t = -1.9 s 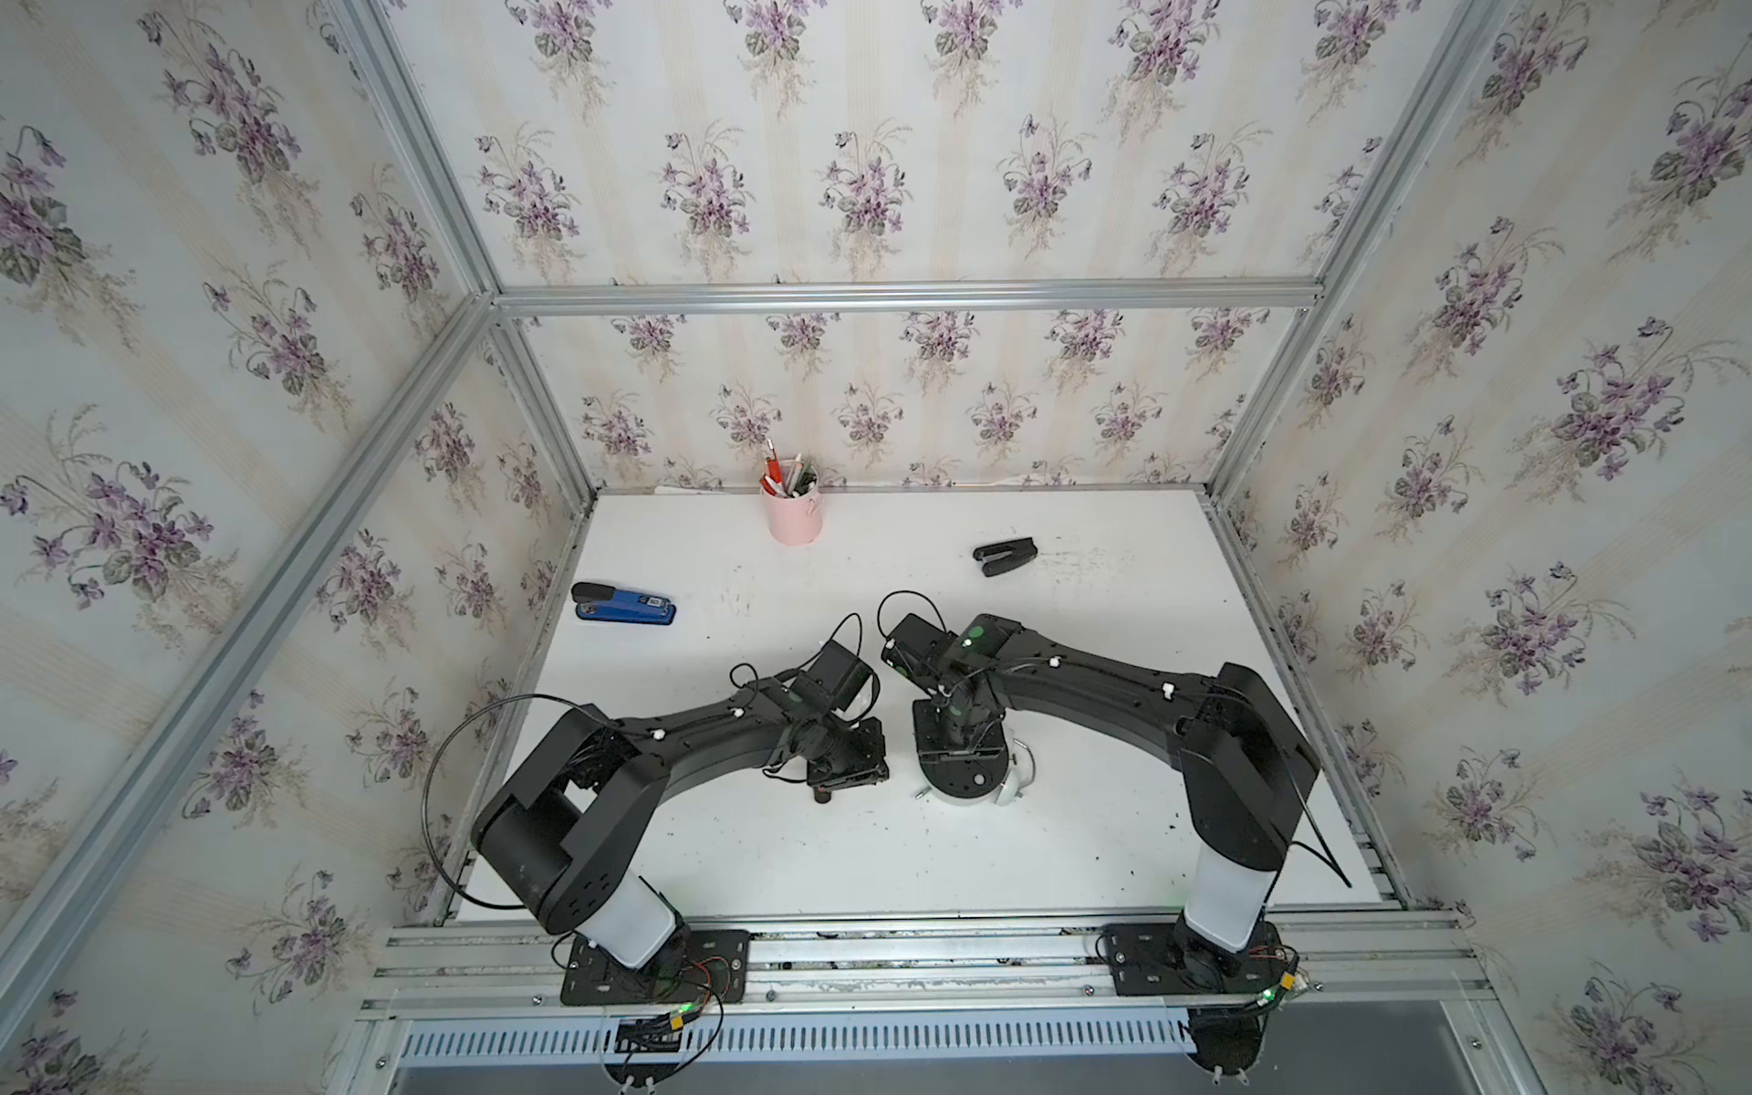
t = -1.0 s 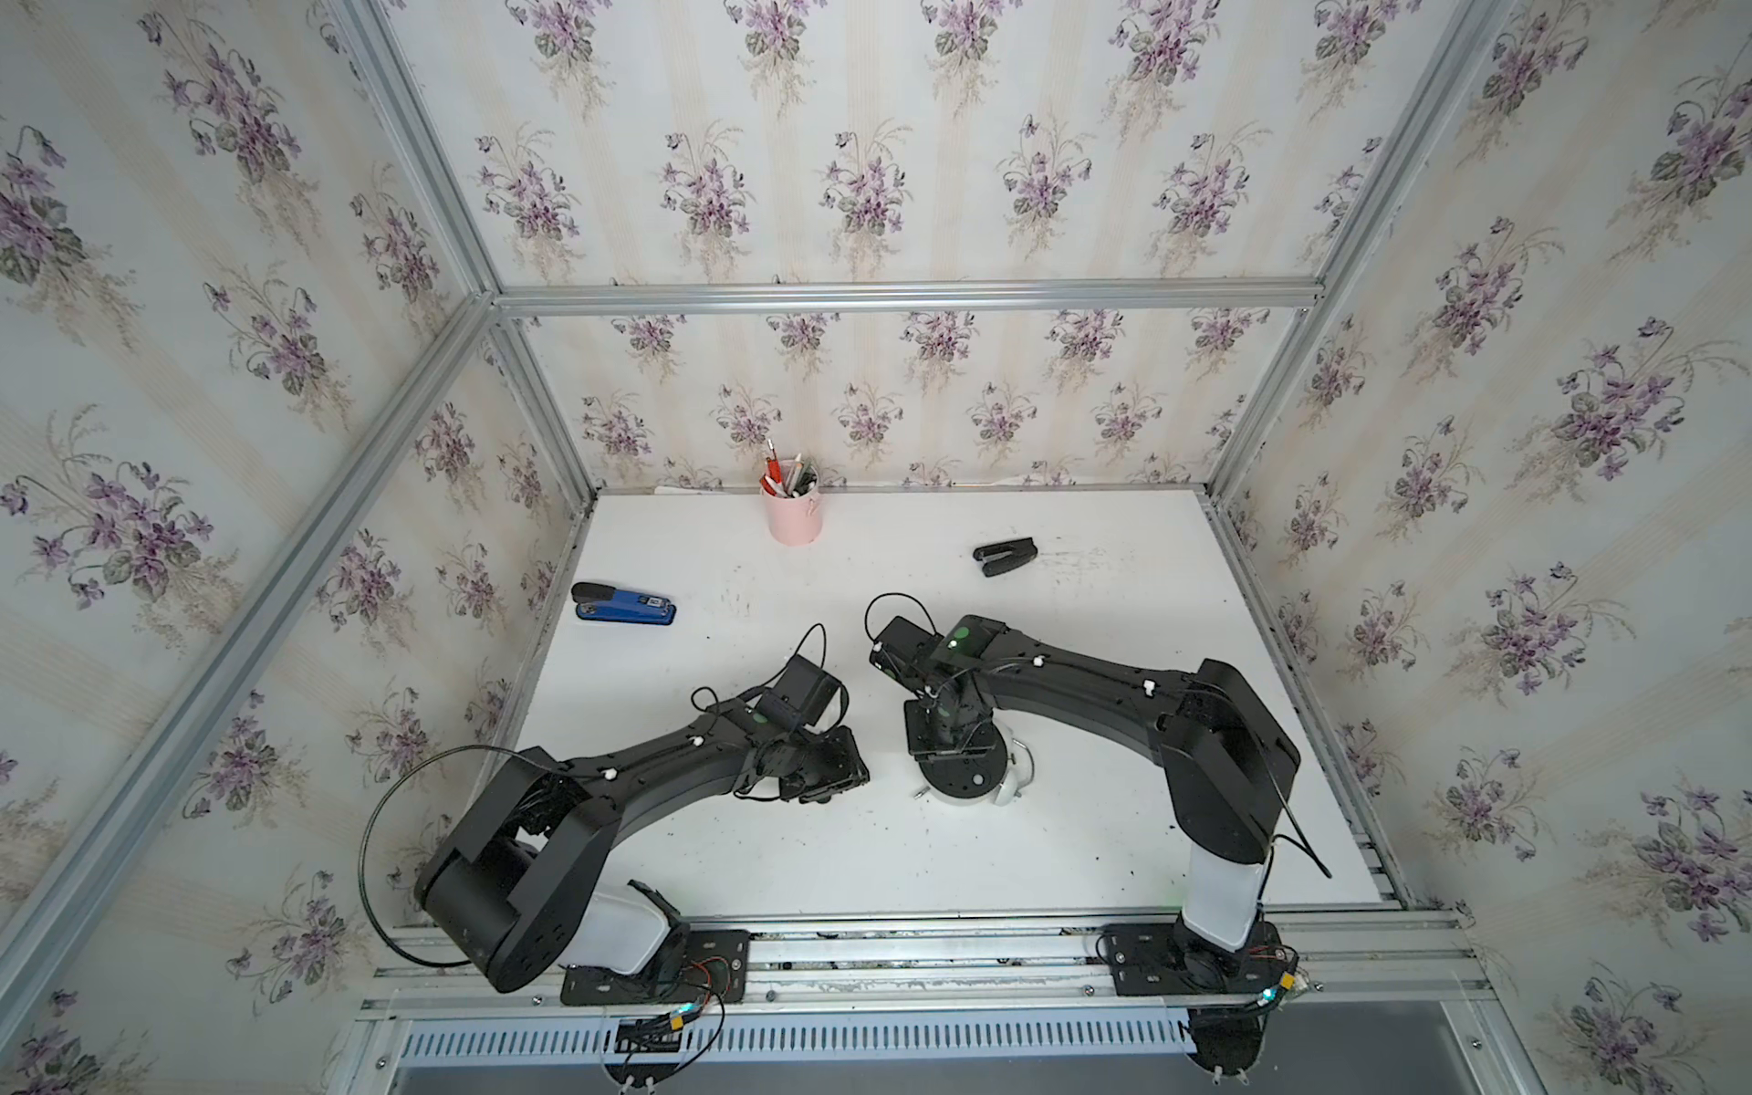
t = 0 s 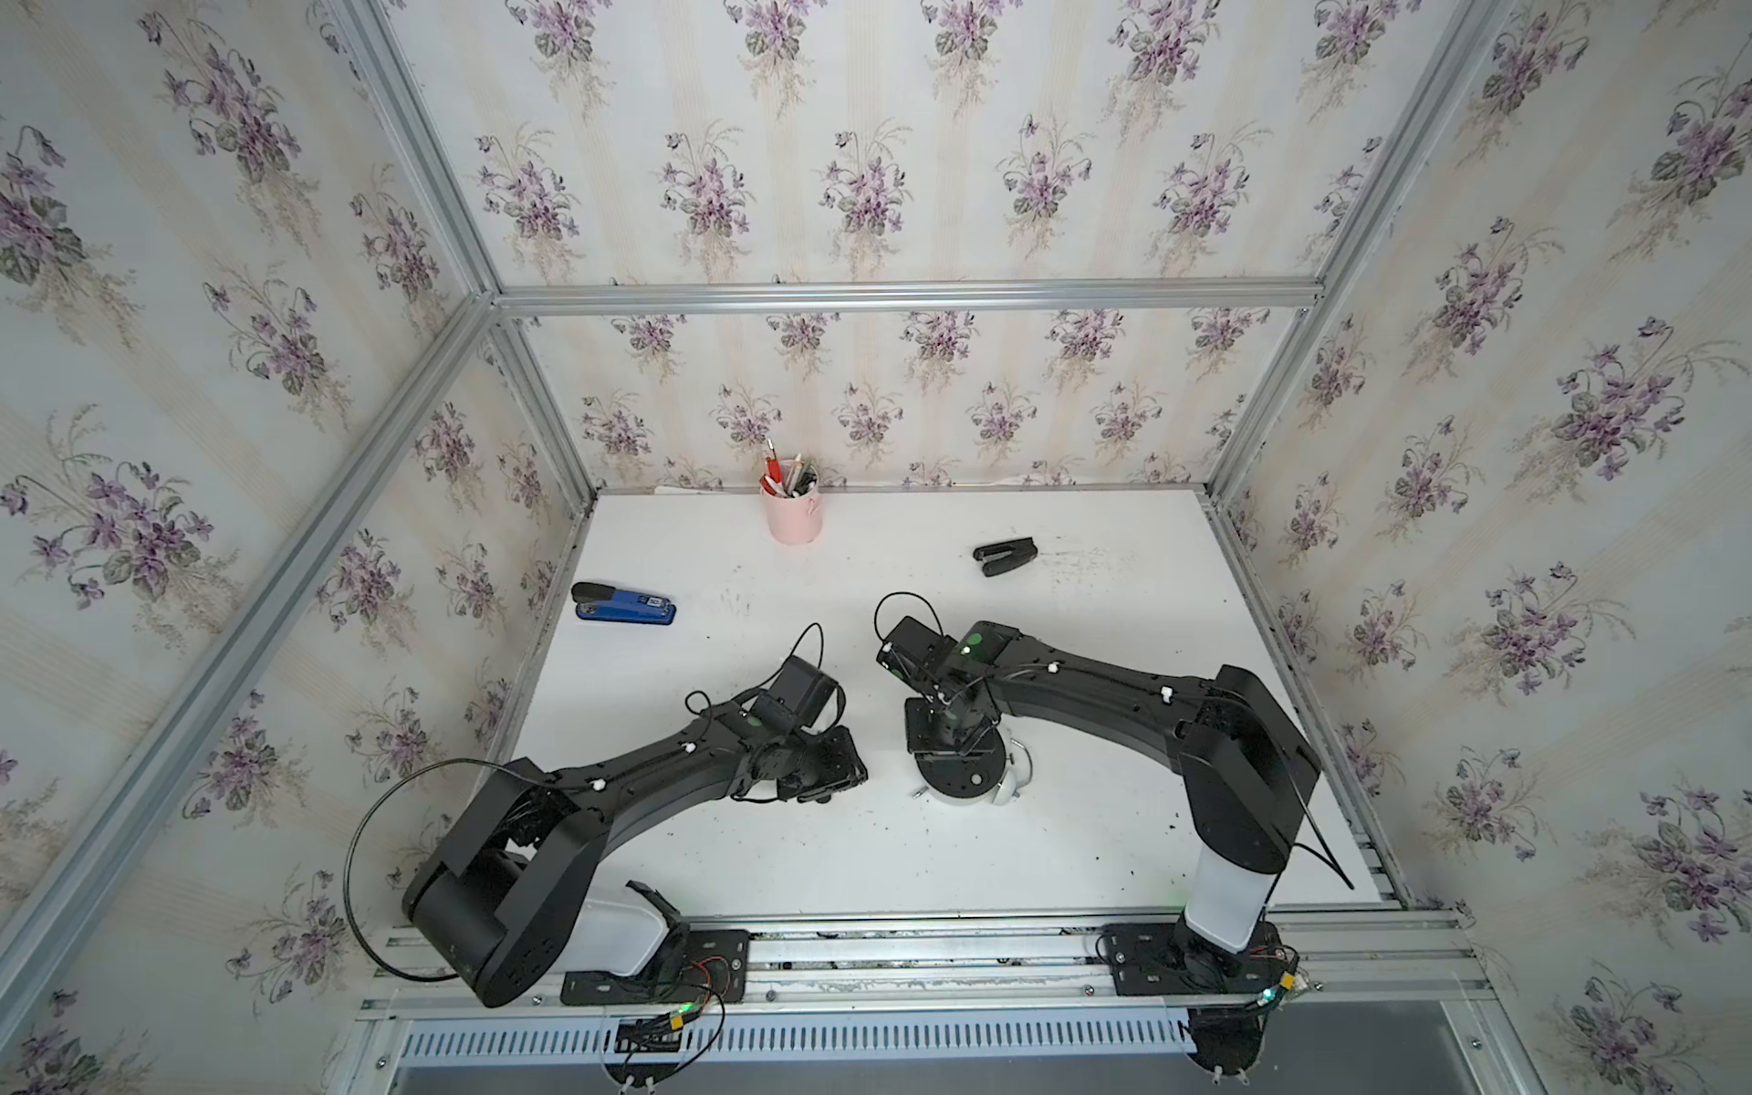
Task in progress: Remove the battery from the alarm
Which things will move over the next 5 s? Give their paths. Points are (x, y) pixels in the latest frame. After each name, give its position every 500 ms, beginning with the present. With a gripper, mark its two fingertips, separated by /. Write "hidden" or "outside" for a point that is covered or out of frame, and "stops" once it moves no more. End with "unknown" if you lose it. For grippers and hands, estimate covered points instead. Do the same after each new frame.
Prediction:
robot's left gripper: (842, 785)/(866, 777) (842, 786)/(865, 779) (842, 787)/(866, 779) (842, 787)/(865, 780) (843, 788)/(865, 781) (854, 784)/(877, 778) (875, 778)/(904, 767) stops
robot's right gripper: (922, 753)/(948, 753) (924, 755)/(948, 754) (928, 758)/(943, 757) (931, 755)/(932, 755) (934, 750)/(935, 750) (960, 749)/(962, 749) (934, 753)/(976, 751) (937, 746)/(977, 743) stops

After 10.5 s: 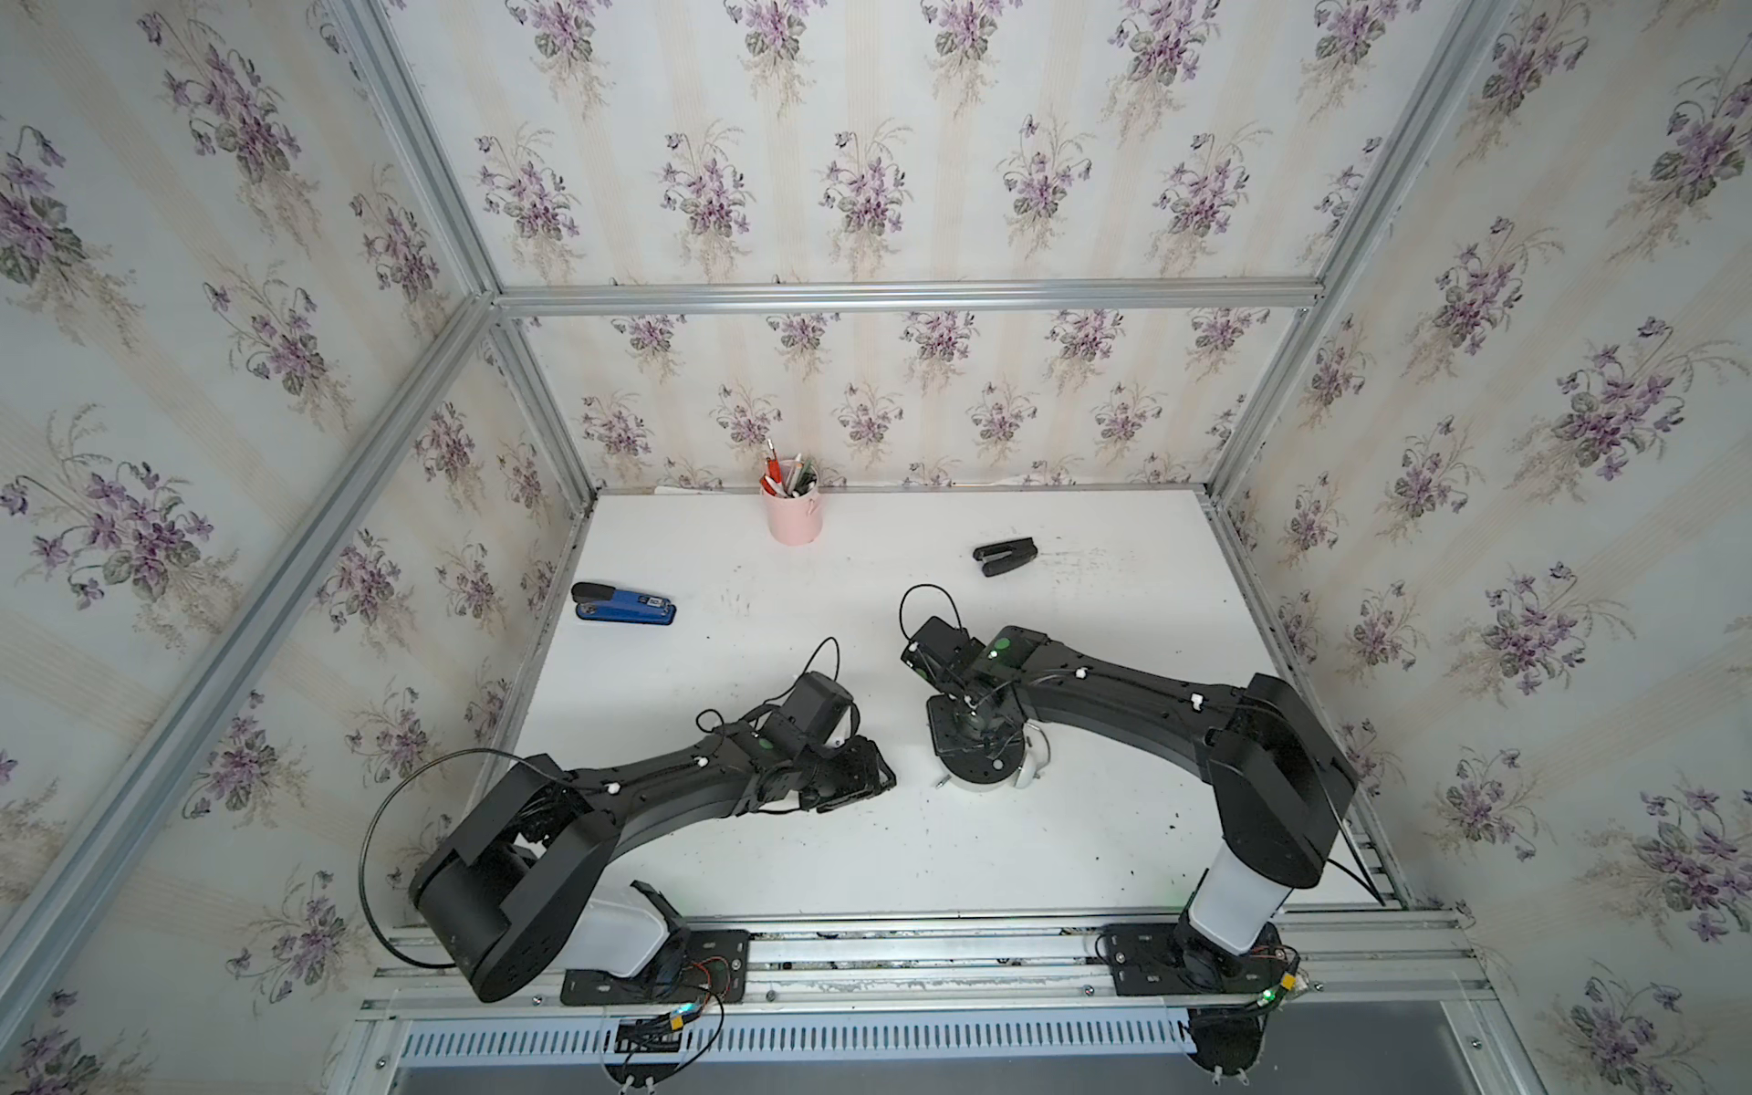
robot's left gripper: (865, 792)/(894, 782) (865, 792)/(895, 783) (865, 792)/(895, 783) (865, 792)/(894, 783) (865, 793)/(894, 783) (866, 796)/(894, 786) (866, 796)/(895, 786) (866, 796)/(895, 786) (867, 796)/(895, 786) (867, 795)/(896, 785) (885, 755)/(915, 746)
robot's right gripper: (943, 740)/(985, 733) (947, 744)/(977, 739) (948, 738)/(962, 736) (951, 732)/(956, 732) (947, 740)/(1001, 733) (942, 739)/(1009, 730) (946, 738)/(1011, 729) (943, 736)/(1010, 727) (946, 734)/(1015, 725) stops

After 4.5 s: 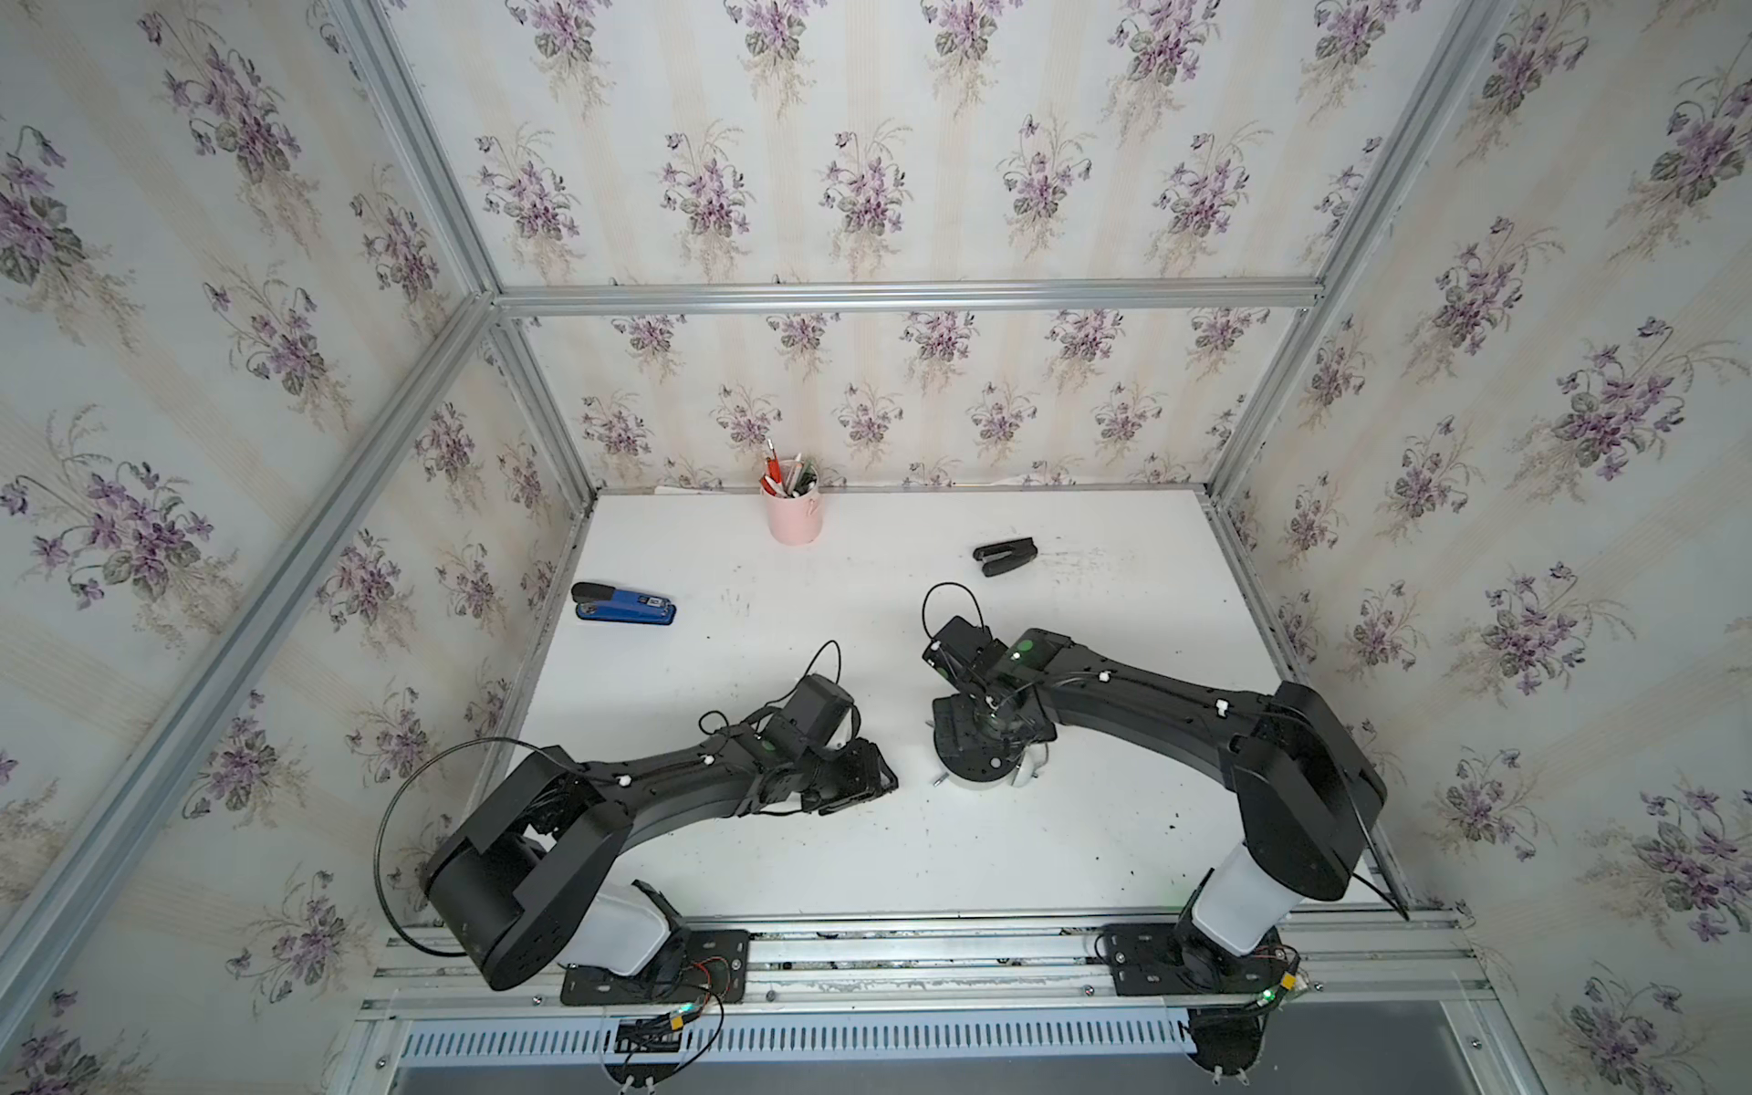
robot's left gripper: (867, 795)/(896, 785) (885, 755)/(915, 746) (904, 756)/(931, 747) (902, 771)/(925, 763) (893, 771)/(920, 762) (863, 763)/(891, 753) stops
robot's right gripper: (951, 736)/(1020, 727) (961, 734)/(1026, 733) (957, 737)/(1018, 737) (937, 741)/(998, 744) (933, 736)/(995, 738) (919, 726)/(985, 720) (918, 741)/(985, 729) (918, 746)/(985, 731) (918, 751)/(984, 731) (916, 747)/(969, 730) (919, 738)/(954, 730)

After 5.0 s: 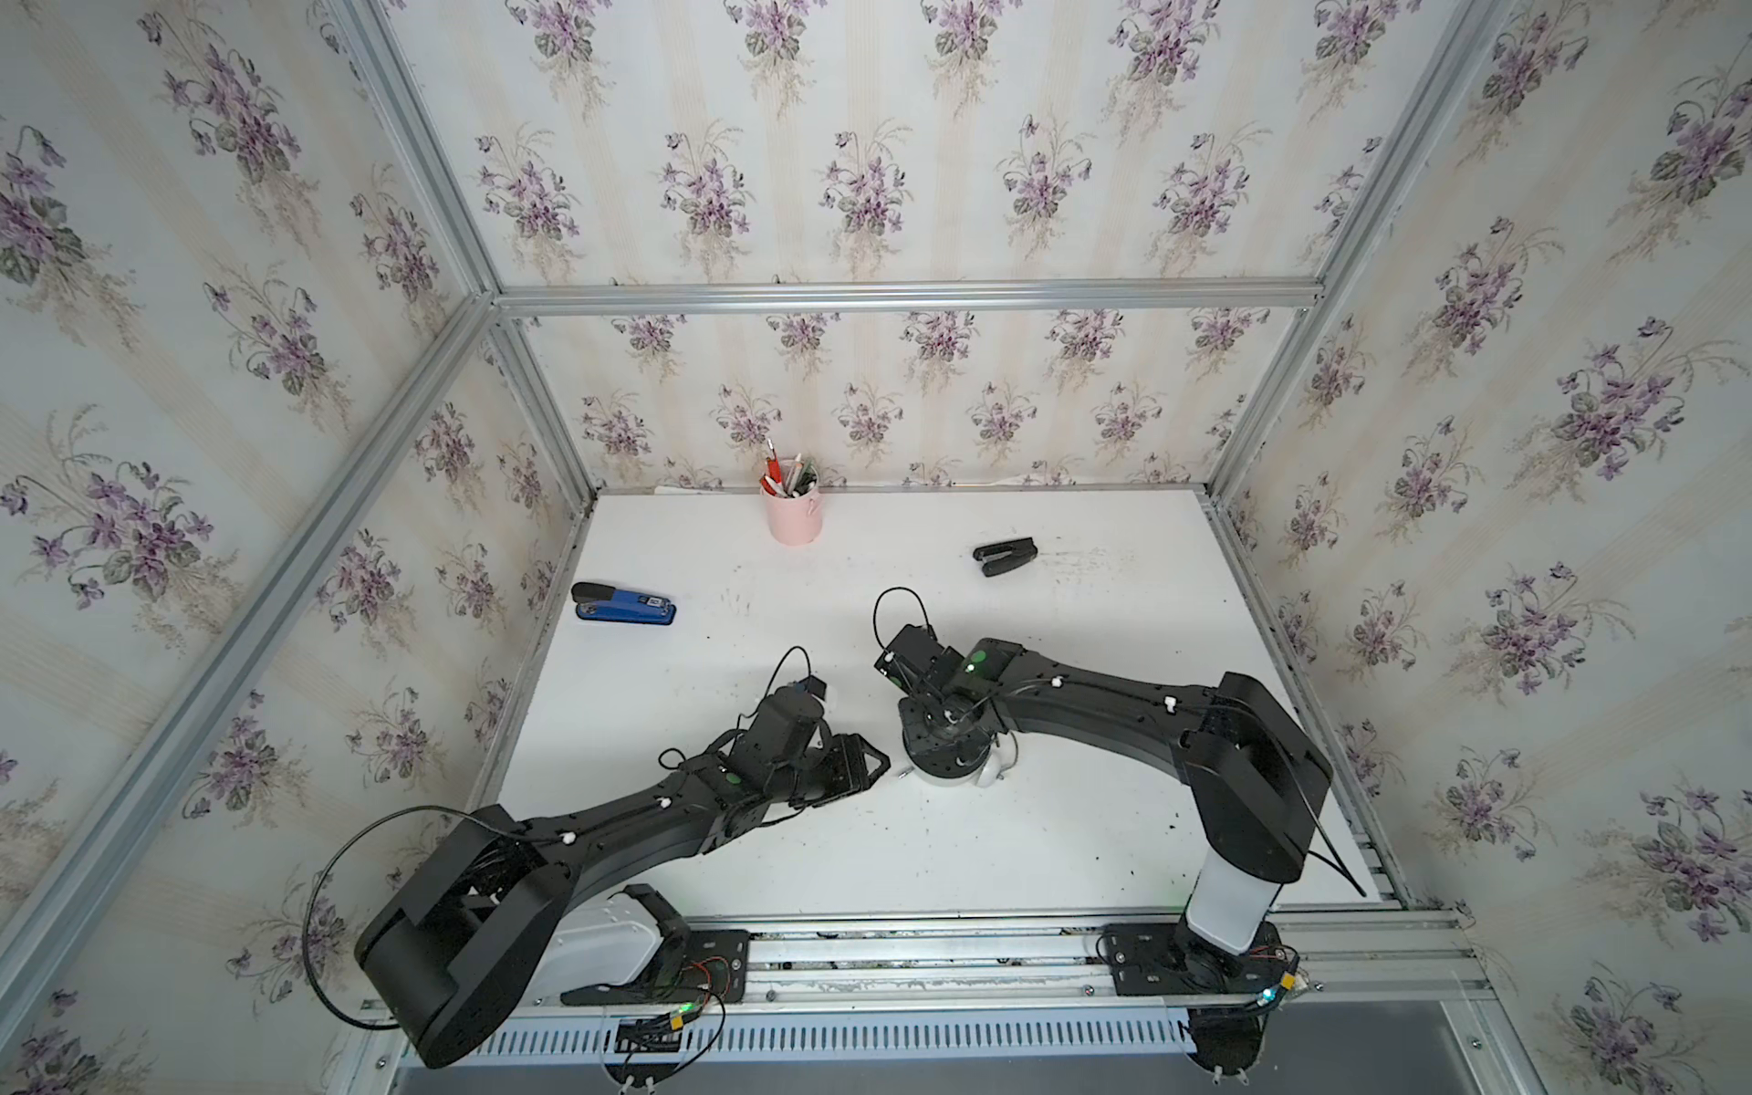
white twin-bell alarm clock with black back: (953, 745) (961, 745) (966, 750) (966, 750) (969, 766) (964, 786) (964, 786) (964, 786) (968, 779) (981, 762) (985, 756)
robot's left gripper: (861, 774)/(888, 764) (862, 775)/(889, 765) (863, 775)/(891, 765) (863, 776)/(891, 766) (863, 776)/(891, 766) (865, 771)/(893, 761) (861, 776)/(898, 770) (884, 792)/(904, 789) (902, 807)/(903, 806) (941, 732)/(942, 732) (1023, 669)/(1026, 668)
robot's right gripper: (919, 738)/(954, 730) (941, 729)/(954, 727) (926, 740)/(957, 734) (927, 752)/(954, 744) (923, 751)/(947, 744) (934, 749)/(967, 741) (980, 746)/(1015, 754) (1016, 807)/(1041, 824) (1025, 722)/(1044, 733) (1030, 742)/(1047, 751) (1053, 768)/(1074, 783)

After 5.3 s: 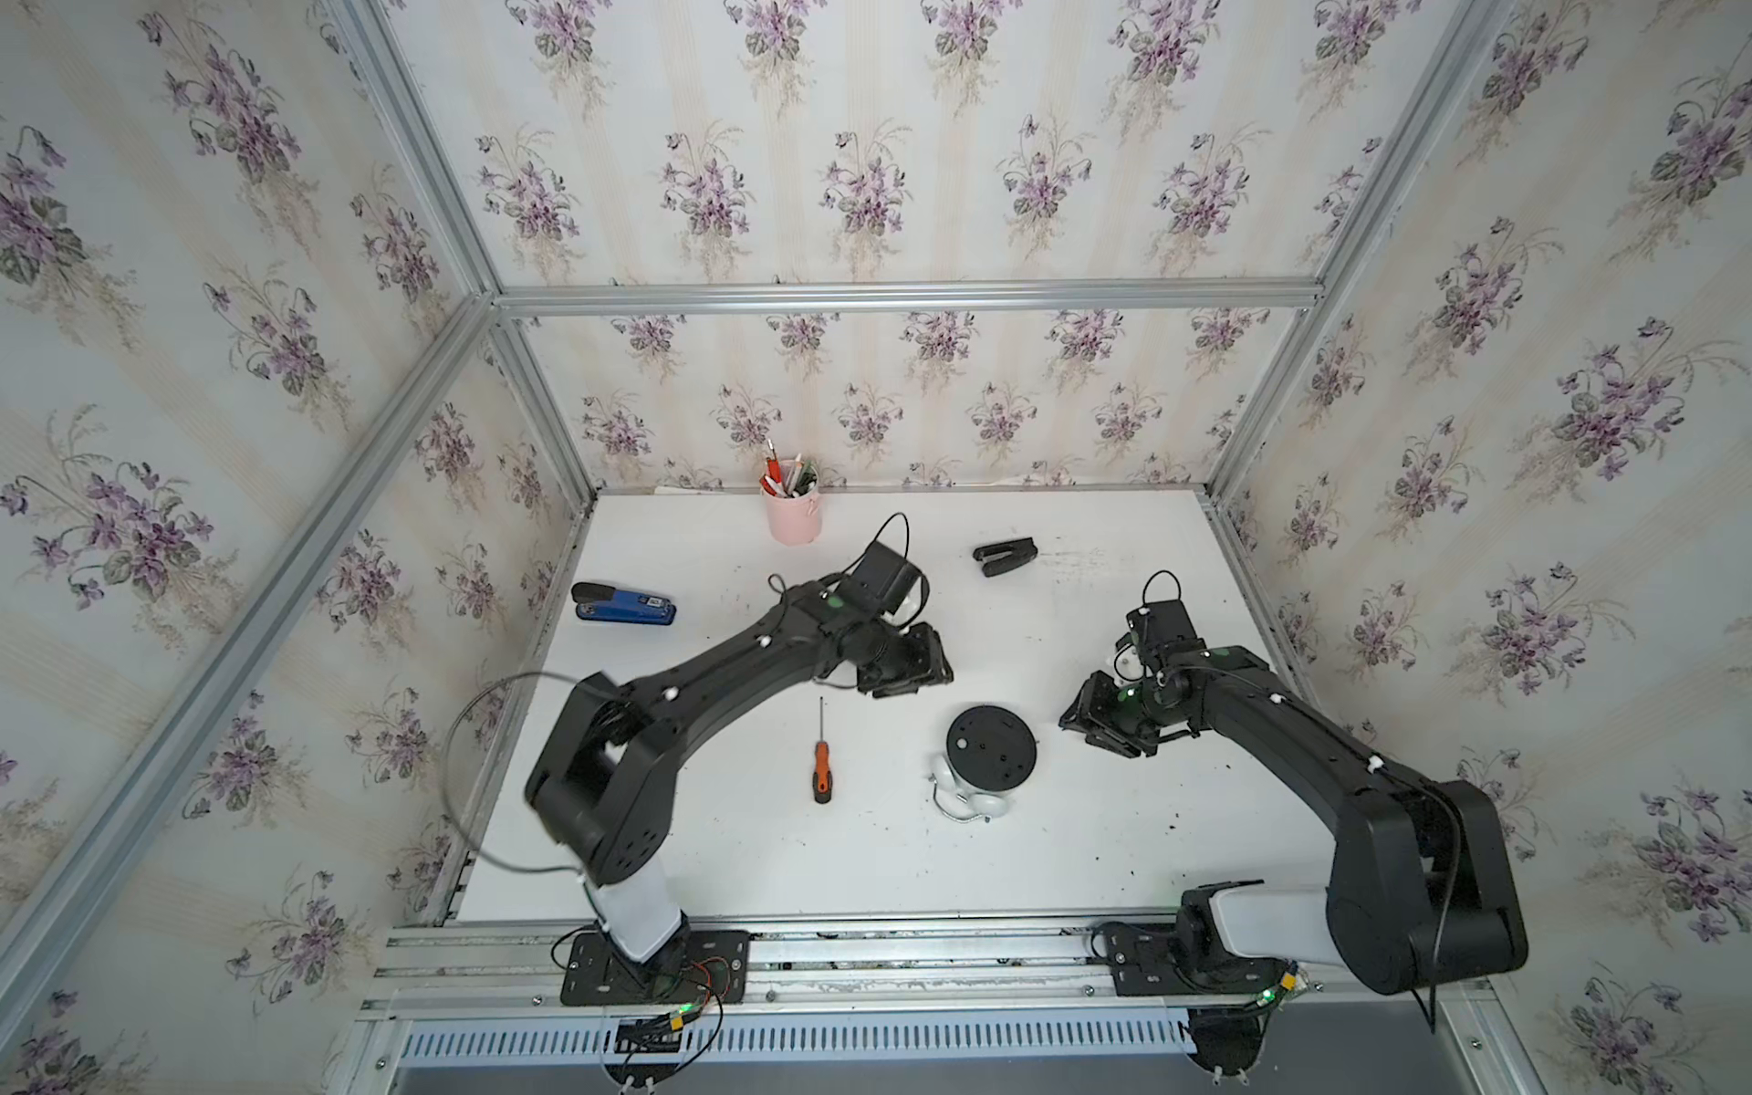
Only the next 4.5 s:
robot's left gripper: (921, 689)/(952, 680) (916, 809)/(925, 807) (928, 769)/(937, 767) (909, 735)/(935, 730) (913, 788)/(950, 775) (923, 788)/(955, 775) stops
robot's right gripper: (1062, 722)/(1086, 737) (1028, 711)/(1031, 713) (1035, 760)/(1038, 762) (1057, 746)/(1087, 763) (1008, 706)/(1049, 701) (1010, 767)/(1049, 754) stops

